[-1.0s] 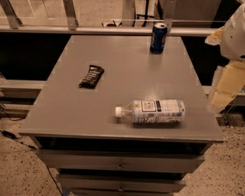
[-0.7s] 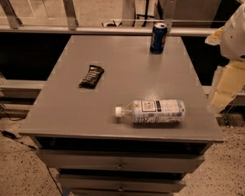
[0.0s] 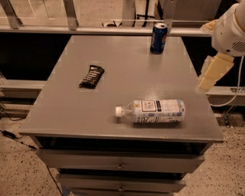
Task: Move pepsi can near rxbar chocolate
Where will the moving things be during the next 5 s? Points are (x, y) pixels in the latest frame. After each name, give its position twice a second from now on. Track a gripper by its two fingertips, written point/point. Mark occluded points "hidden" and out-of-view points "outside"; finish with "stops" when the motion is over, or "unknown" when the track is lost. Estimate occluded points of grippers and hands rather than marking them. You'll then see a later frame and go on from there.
blue pepsi can: (158, 38) (158, 38) (158, 38) (158, 38) (158, 38) (158, 38) (158, 38) (158, 38) (158, 38) (161, 36) (152, 36)
robot gripper: (199, 91)/(201, 29) (194, 76)/(204, 23) (191, 70)/(203, 23) (186, 66)/(202, 25) (176, 60)/(198, 29) (160, 50)/(185, 28) (150, 46)/(171, 27) (146, 45)/(163, 28) (150, 43)/(158, 33) (152, 39)/(159, 30) (143, 39)/(151, 30)

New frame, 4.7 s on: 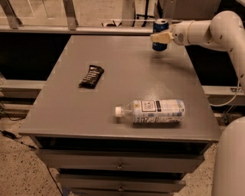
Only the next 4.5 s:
blue pepsi can: (160, 35) (147, 37) (132, 41) (119, 50) (110, 59) (106, 65) (104, 67) stops
robot gripper: (151, 38)/(159, 29) (139, 40)/(147, 30) (124, 45)/(132, 33) (110, 55)/(119, 41) (102, 64)/(110, 49) (97, 70)/(106, 55) (95, 72)/(104, 57) (96, 77)/(109, 53) (105, 79)/(119, 49) (113, 78)/(126, 47)

